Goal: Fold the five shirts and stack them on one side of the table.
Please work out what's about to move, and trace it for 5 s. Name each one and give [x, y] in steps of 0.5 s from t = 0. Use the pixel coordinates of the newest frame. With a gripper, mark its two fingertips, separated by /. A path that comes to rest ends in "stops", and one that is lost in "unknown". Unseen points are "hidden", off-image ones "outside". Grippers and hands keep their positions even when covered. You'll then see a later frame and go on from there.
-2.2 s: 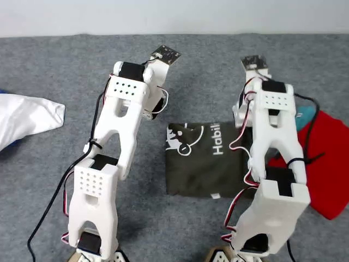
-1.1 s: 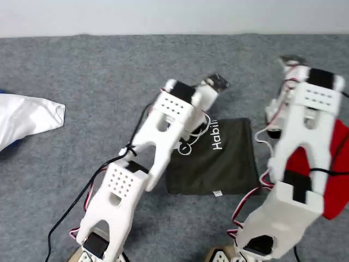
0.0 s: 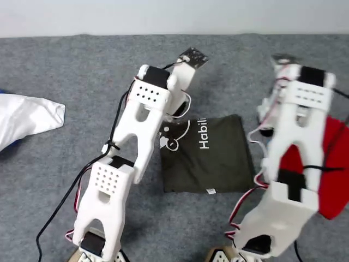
dark green printed shirt: [205, 155] [205, 155] [205, 155] [205, 155] [205, 155] [209, 145] [216, 132] [216, 127] stops
left gripper: [172, 123]/[166, 120] [149, 125]/[142, 122] [126, 126]/[118, 124] [103, 128]/[94, 126] [97, 130]/[89, 128] stops
right gripper: [263, 134]/[270, 136] [251, 137]/[261, 138] [240, 139]/[252, 140] [228, 141]/[244, 142] [223, 154]/[243, 155] [227, 138]/[238, 137] [234, 112]/[240, 109] [233, 100]/[247, 96] [226, 104]/[244, 104] [220, 127]/[243, 127] [220, 134]/[240, 135]

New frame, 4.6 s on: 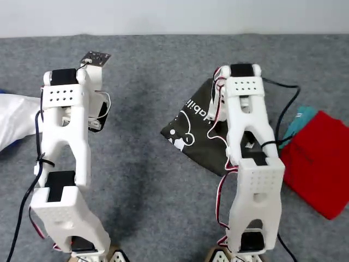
dark green printed shirt: [216, 127] [218, 126] [220, 125] [237, 124] [281, 126] [303, 136] [312, 143] [314, 147] [316, 151] stops
right gripper: [219, 132]/[243, 133] [220, 134]/[239, 136] [228, 134]/[234, 135] [243, 126]/[249, 127] [281, 120]/[287, 122] [312, 133]/[318, 134] [330, 140]/[335, 142] [330, 144]/[337, 148] [331, 149]/[339, 153] [316, 149]/[326, 154] [298, 149]/[310, 154]

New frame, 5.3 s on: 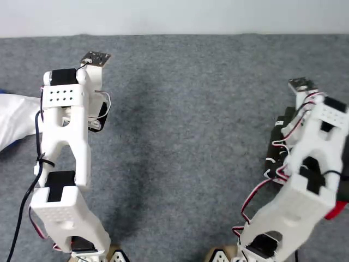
white printed shirt: [23, 117] [23, 117] [23, 117] [23, 117] [23, 117] [23, 117] [23, 117] [26, 111] [40, 105] [100, 110] [138, 117]
left gripper: [97, 130]/[89, 128] [97, 130]/[89, 128] [97, 130]/[89, 128] [88, 129]/[78, 127] [53, 127]/[35, 127] [39, 127]/[26, 127] [25, 126]/[18, 127] [44, 89]/[39, 90] [84, 57]/[79, 57] [171, 85]/[166, 83] [211, 102]/[206, 99]
right gripper: [287, 149]/[300, 153] [285, 130]/[298, 134] [282, 128]/[294, 132] [281, 139]/[292, 142] [279, 156]/[289, 160] [275, 169]/[284, 172] [271, 181]/[279, 184] [270, 183]/[278, 186] stops

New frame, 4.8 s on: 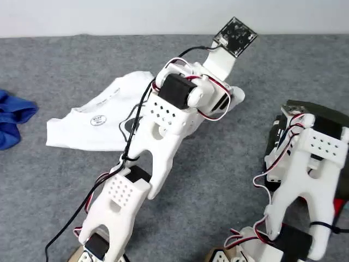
white printed shirt: [135, 114] [142, 121] [140, 128] [125, 136] [111, 143] [104, 146] [104, 146] [104, 146] [104, 146] [107, 146] [111, 146]
left gripper: [223, 101]/[219, 98] [193, 104]/[188, 101] [156, 118]/[150, 116] [107, 149]/[102, 148] [58, 180]/[53, 180] [41, 191]/[36, 191] [39, 192]/[34, 192] [39, 192]/[34, 192] [39, 192]/[34, 192] [43, 188]/[38, 188] [47, 184]/[42, 184]
right gripper: [270, 183]/[278, 186] [269, 185]/[277, 188] [262, 182]/[270, 184] [247, 172]/[255, 172] [231, 163]/[240, 160] [212, 147]/[223, 141] [188, 138]/[198, 132] [164, 131]/[172, 126] [140, 124]/[145, 120] [151, 128]/[159, 123] [163, 132]/[172, 126]

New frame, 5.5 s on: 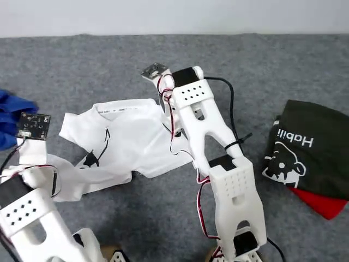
white printed shirt: [115, 146] [115, 146] [115, 146] [109, 145] [105, 141] [106, 137] [115, 139] [122, 147] [130, 156] [139, 158] [149, 158]
left gripper: [51, 180]/[46, 180] [51, 180]/[46, 180] [51, 180]/[46, 180] [45, 168]/[40, 168] [38, 153]/[33, 153] [43, 147]/[37, 146] [65, 161]/[58, 158] [88, 176]/[76, 171] [111, 191]/[95, 183] [122, 198]/[103, 189] [123, 201]/[106, 190]
right gripper: [175, 135]/[186, 129] [173, 155]/[187, 149] [174, 166]/[184, 163] [180, 158]/[187, 155] [187, 139]/[193, 136] [197, 115]/[202, 112] [202, 111]/[207, 109] [205, 115]/[210, 113] [208, 119]/[213, 117] [220, 120]/[225, 118] [238, 120]/[244, 118]

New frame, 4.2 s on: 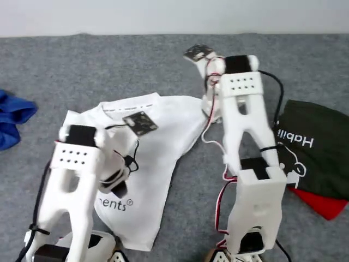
white printed shirt: [133, 159] [143, 158] [150, 157] [146, 131] [145, 124] [145, 124] [145, 124] [145, 123] [159, 109] [157, 85] [157, 97]
left gripper: [121, 196]/[102, 188] [122, 199]/[104, 189] [123, 199]/[108, 189] [118, 140]/[110, 135] [125, 132]/[111, 125] [136, 163]/[120, 155] [132, 166]/[121, 160] [127, 165]/[121, 162] [107, 109]/[101, 107] [64, 53]/[58, 52] [61, 54]/[54, 52]
right gripper: [209, 121]/[214, 118] [227, 120]/[233, 118] [241, 120]/[247, 119] [247, 119]/[252, 118] [245, 119]/[250, 118] [244, 119]/[249, 118] [243, 120]/[249, 119] [243, 120]/[249, 118] [250, 86]/[256, 84] [264, 40]/[270, 37] [264, 43]/[270, 40]

